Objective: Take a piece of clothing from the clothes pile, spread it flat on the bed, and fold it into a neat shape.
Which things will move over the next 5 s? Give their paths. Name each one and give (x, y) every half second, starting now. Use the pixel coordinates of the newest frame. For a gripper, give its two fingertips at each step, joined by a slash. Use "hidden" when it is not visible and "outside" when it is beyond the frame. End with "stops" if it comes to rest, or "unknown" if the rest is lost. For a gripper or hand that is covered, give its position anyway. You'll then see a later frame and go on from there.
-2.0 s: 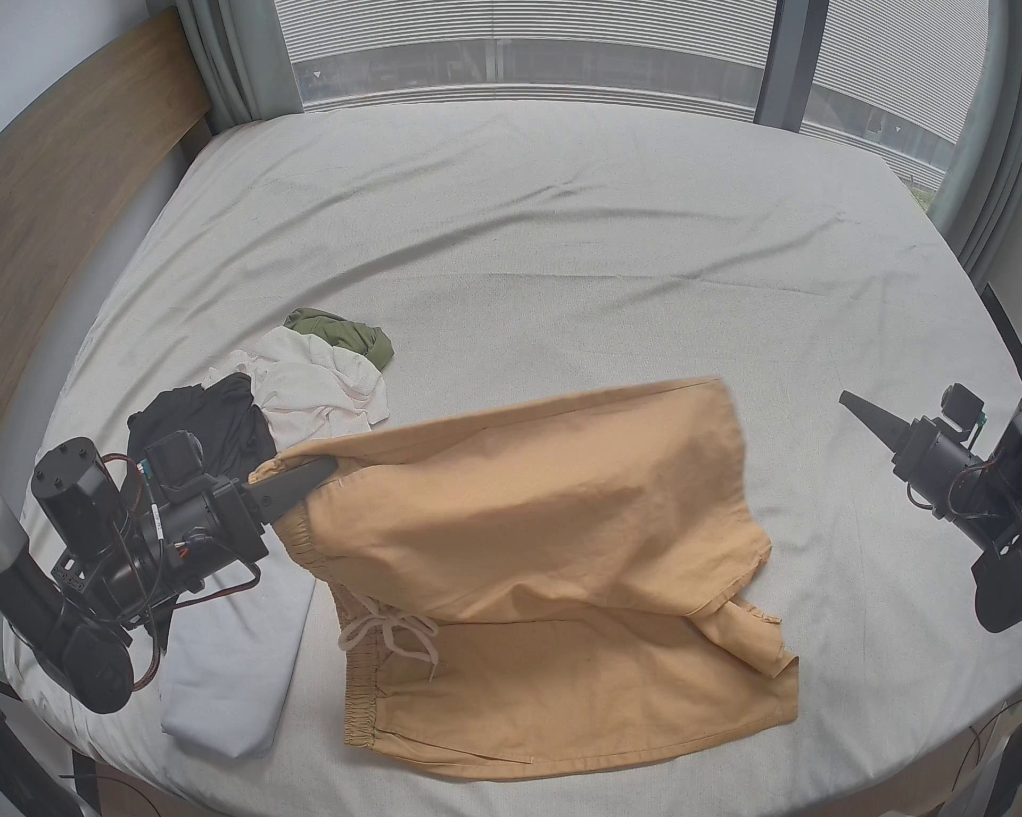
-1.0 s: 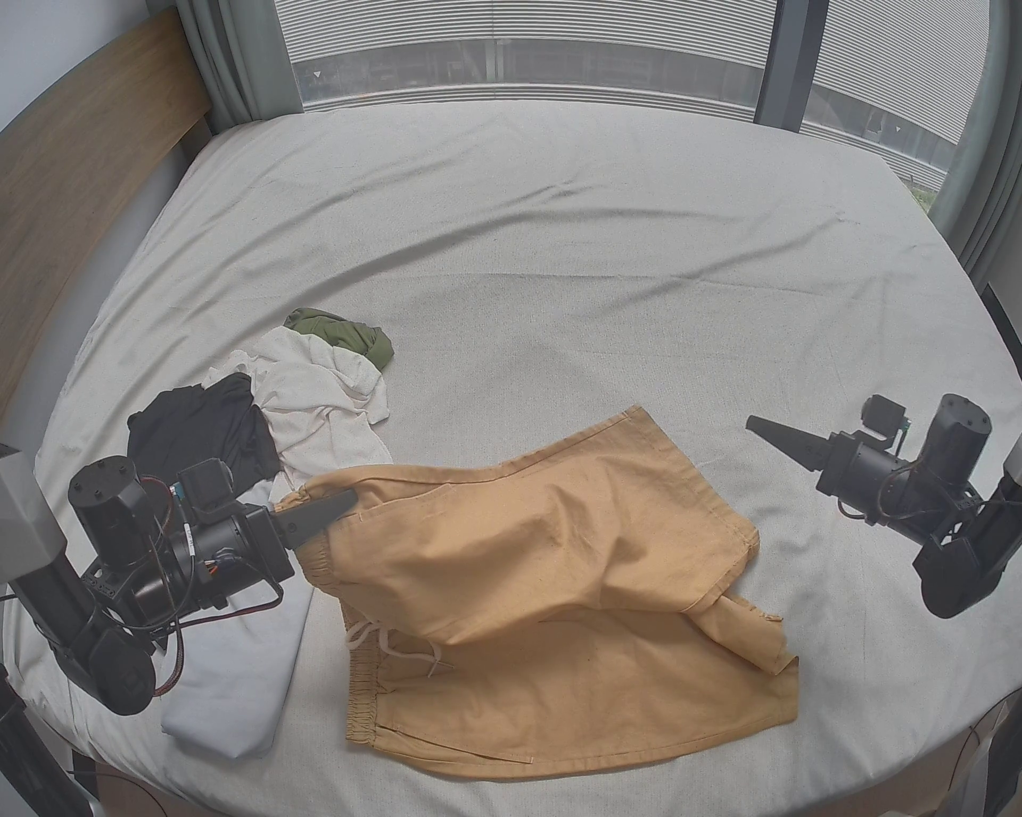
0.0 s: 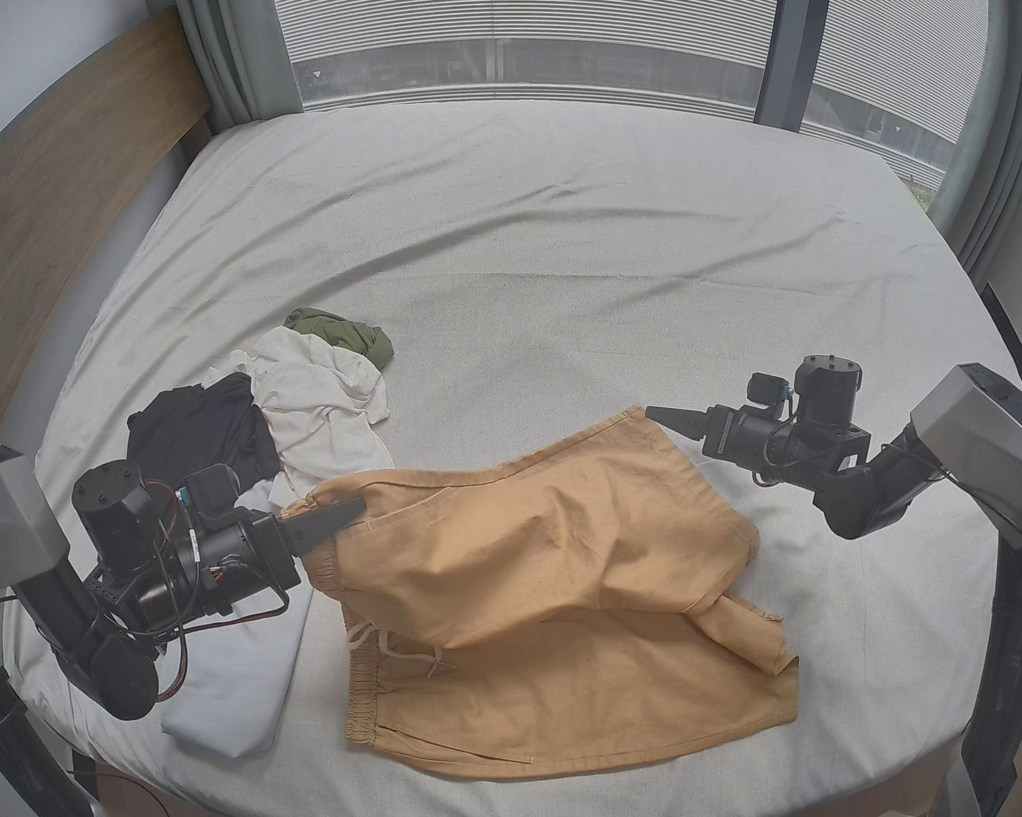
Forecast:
tan shorts: (552, 602) (552, 602) (552, 602) (556, 595) (566, 577) (574, 560) (577, 549) (577, 546) (575, 547) (561, 569) (560, 571)
robot's left gripper: (358, 502)/(360, 503) (358, 503)/(360, 503) (358, 503)/(360, 503) (358, 499)/(360, 499) (370, 465)/(372, 465) (378, 422)/(380, 422) (380, 402)/(382, 402) (390, 398)/(392, 398) (384, 401)/(393, 399) (368, 416)/(413, 404) (346, 491)/(391, 479)
robot's right gripper: (646, 406)/(688, 417) (623, 413)/(667, 420) (622, 424)/(633, 425) (659, 405)/(662, 405) (736, 375)/(738, 375) (785, 366)/(787, 367) (790, 351)/(791, 351) (777, 347)/(779, 348) (772, 349)/(778, 351) (760, 383)/(795, 400) (770, 467)/(807, 488)

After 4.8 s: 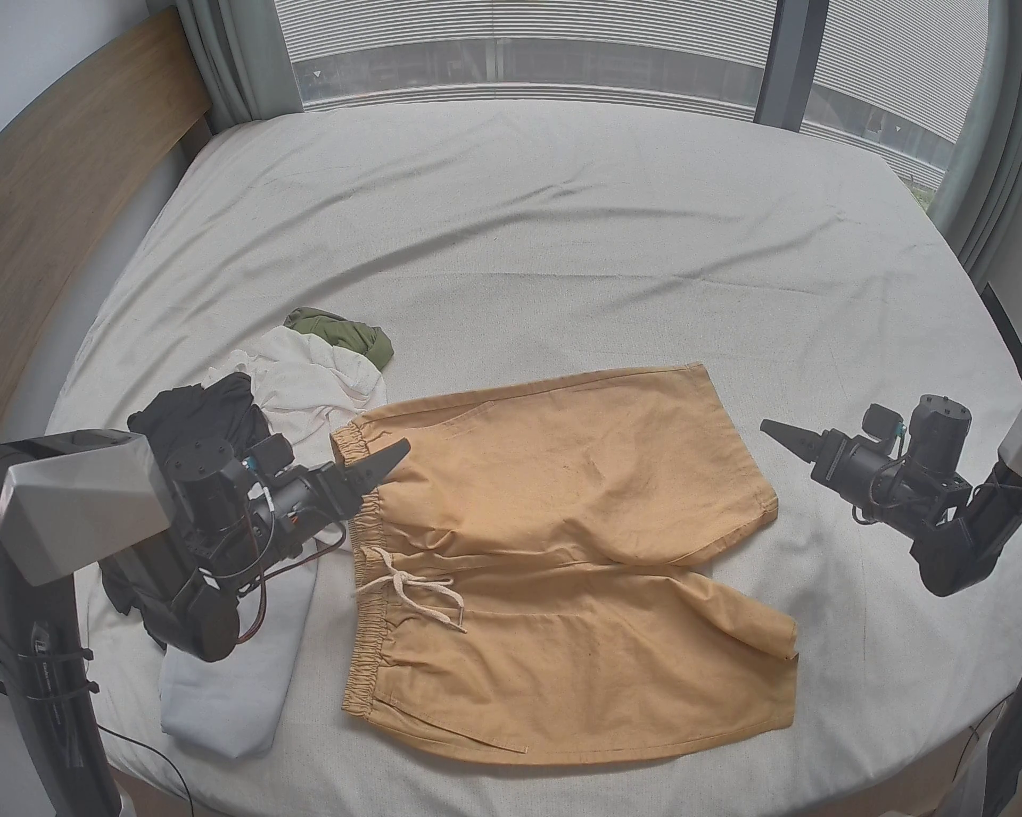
robot's left gripper: (357, 464)/(403, 452) (331, 502)/(376, 492) (327, 493)/(372, 484) (328, 495)/(373, 486) (330, 498)/(375, 489) (332, 501)/(378, 493) (338, 510)/(384, 502) (346, 544)/(393, 538) (335, 617)/(383, 615) (331, 648)/(382, 645) (335, 683)/(388, 679)
robot's right gripper: (766, 425)/(803, 446) (771, 509)/(809, 529) (756, 584)/(797, 602) (737, 613)/(781, 629) (726, 570)/(768, 597) (736, 513)/(773, 545) (763, 482)/(797, 517) (763, 531)/(801, 564) (775, 521)/(813, 551) (792, 536)/(833, 553) (794, 527)/(834, 545)

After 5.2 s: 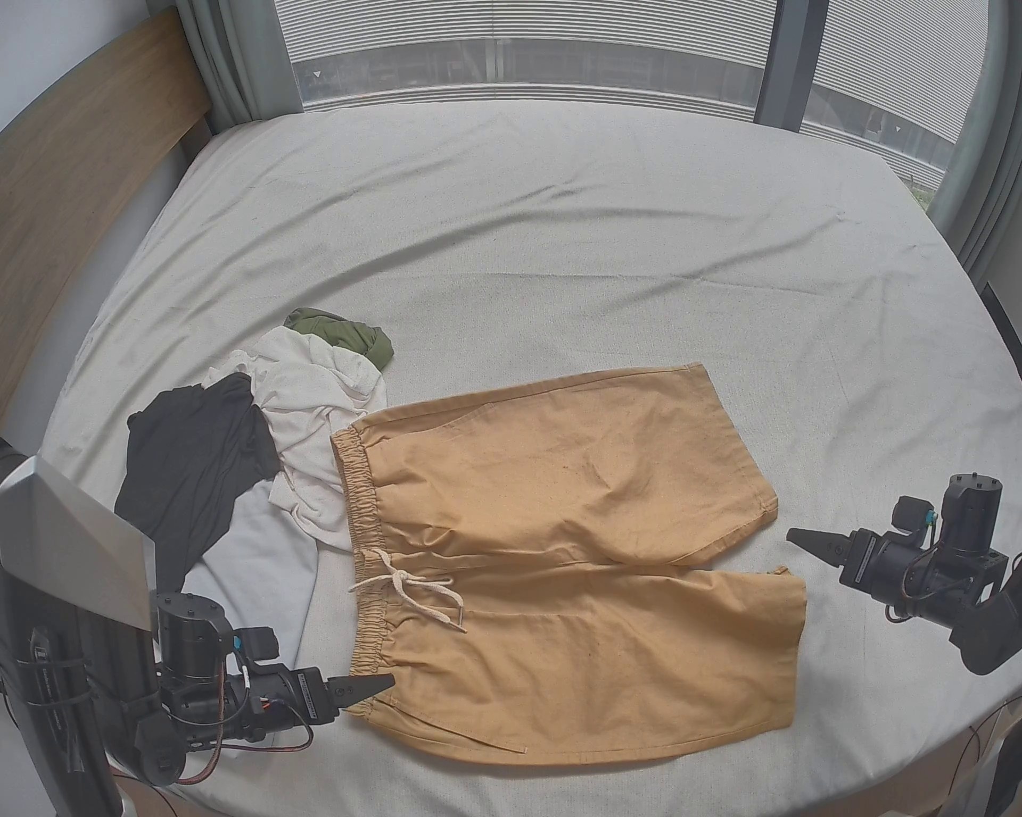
robot's left gripper: (339, 687)/(391, 680) (363, 702)/(374, 700) (370, 699)/(374, 699) (372, 694)/(376, 694) (372, 697)/(376, 696) (372, 697)/(376, 696) (372, 697)/(376, 696) (372, 695)/(376, 695) (368, 726)/(373, 726) (365, 689)/(368, 689) (364, 669)/(368, 669)
robot's right gripper: (791, 530)/(832, 548) (789, 541)/(830, 558) (790, 563)/(832, 575) (778, 666)/(827, 662) (768, 715)/(817, 704) (753, 721)/(802, 713) (760, 716)/(770, 716) (770, 720)/(773, 719) (777, 742)/(780, 742) (777, 715)/(780, 714) (784, 656)/(786, 655)

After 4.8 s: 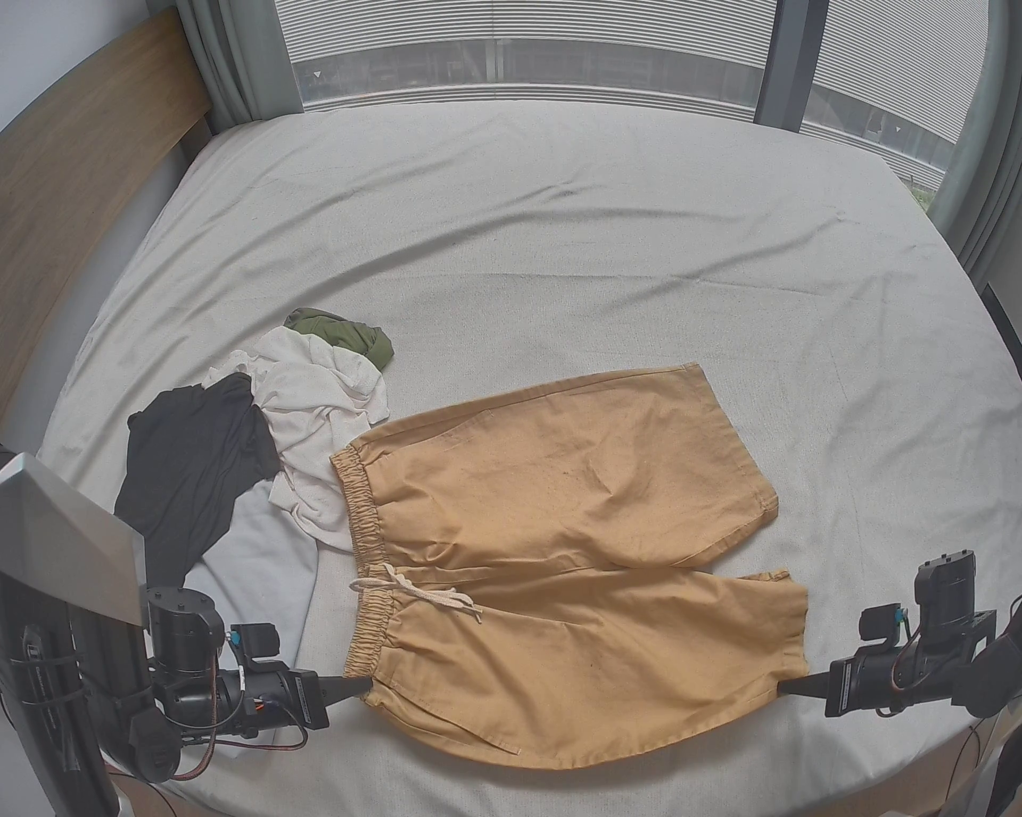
tan shorts: (569, 571) (571, 552) (573, 532) (576, 517) (579, 510) (582, 503) (582, 493) (579, 486) (576, 479) (572, 472) (570, 469)
robot's left gripper: (364, 681)/(368, 681) (365, 654)/(369, 654) (363, 609)/(367, 608) (361, 577)/(364, 576) (360, 558)/(362, 557) (353, 538)/(356, 537) (345, 516)/(348, 514) (340, 498)/(342, 495) (335, 491)/(337, 488) (326, 477)/(329, 474) (335, 474)/(338, 470)
robot's right gripper: (781, 678)/(784, 678) (787, 619)/(790, 619) (793, 569)/(795, 569) (793, 530)/(795, 530) (790, 495)/(792, 496) (784, 440)/(786, 441) (777, 390)/(779, 391) (761, 358)/(763, 359) (748, 350)/(750, 351) (733, 336)/(735, 337) (728, 337)/(731, 339)

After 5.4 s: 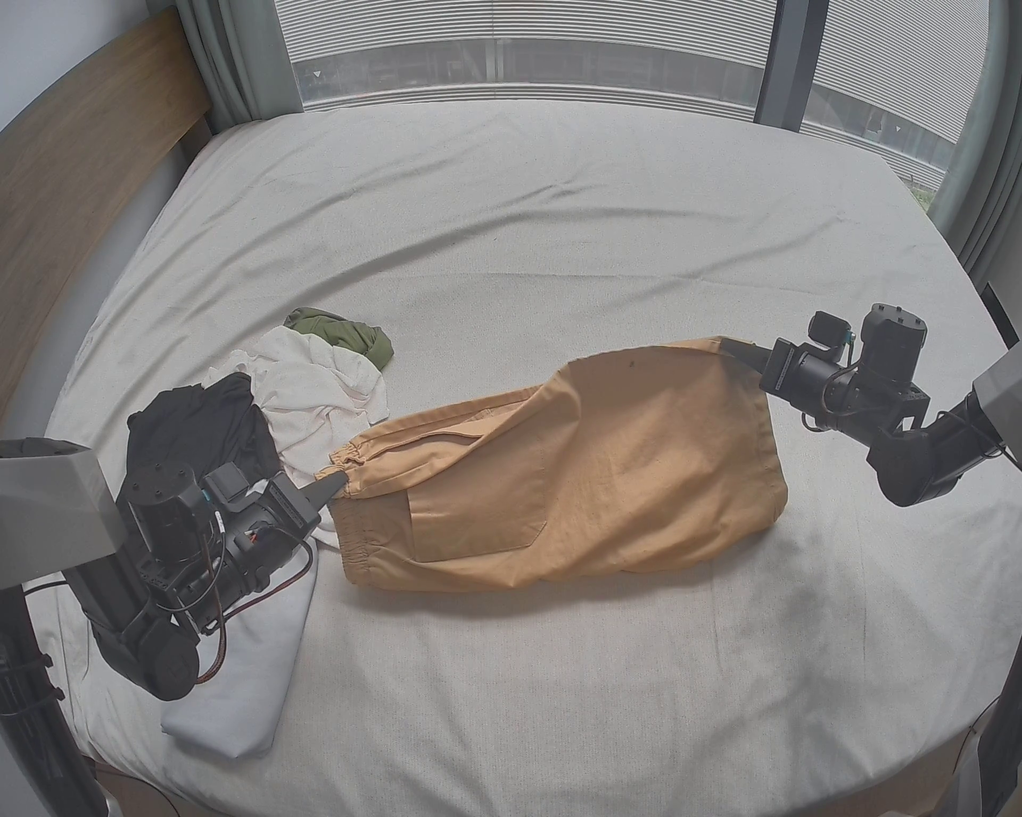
robot's left gripper: (341, 480)/(344, 477) (346, 476)/(349, 473) (344, 479)/(352, 469) (319, 477)/(351, 433) (341, 499)/(377, 465) (333, 518)/(386, 519) (331, 524)/(386, 527) stops
robot's right gripper: (725, 338)/(727, 339) (727, 340)/(729, 341) (716, 336)/(730, 342) (708, 341)/(746, 356) (744, 456)/(780, 470) (746, 519)/(781, 530) (724, 550)/(761, 563) (710, 536)/(746, 552) (692, 532)/(729, 549) (672, 513)/(708, 533) (659, 513)/(694, 534)

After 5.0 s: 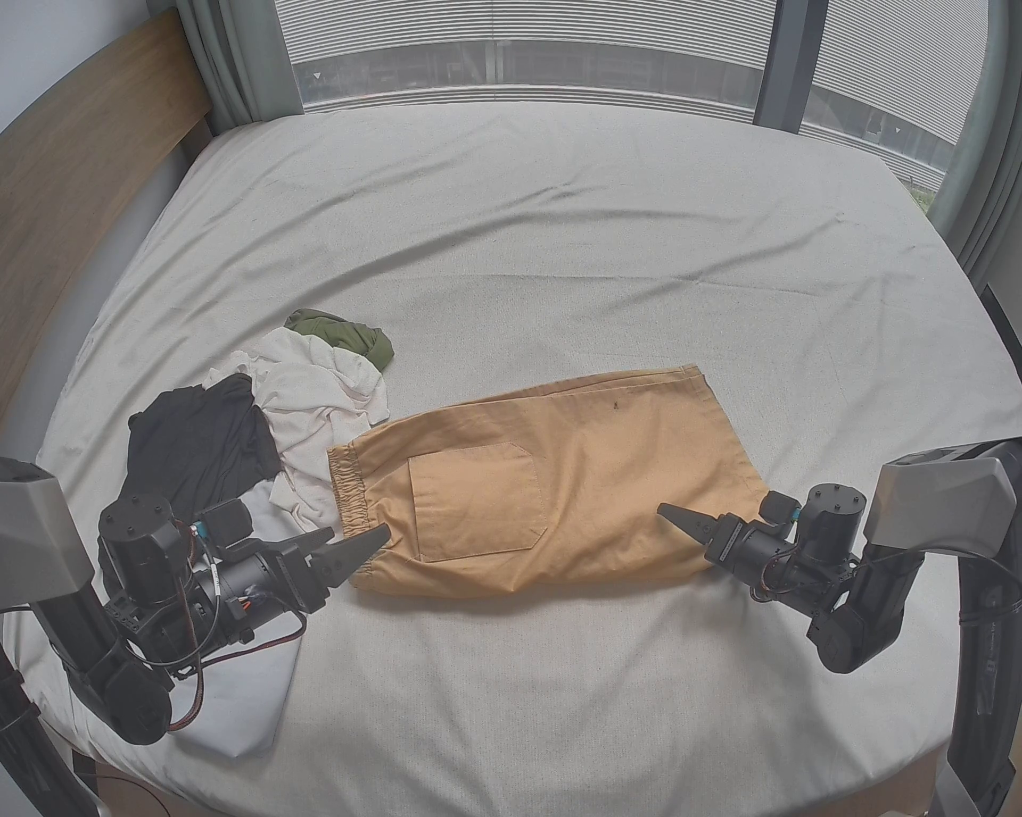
tan shorts: (559, 487) (562, 498) (570, 513) (588, 543) (608, 577) (617, 593) stops
robot's left gripper: (331, 530)/(384, 530) (331, 530)/(385, 531) (332, 532)/(386, 533) (331, 531)/(385, 532) (332, 532)/(386, 533) (333, 533)/(387, 534) (332, 532)/(387, 533) (334, 535)/(388, 535) (338, 547)/(391, 544) (342, 558)/(395, 555) (372, 597)/(425, 592)
robot's right gripper: (659, 513)/(694, 534) (674, 543)/(676, 544) (688, 570)/(690, 571) (709, 611)/(712, 612) (731, 654)/(733, 654) (735, 668)/(745, 668) (727, 665)/(778, 667) (797, 611)/(842, 625) (825, 506)/(865, 522) (797, 447)/(833, 451) (799, 439)/(834, 443)

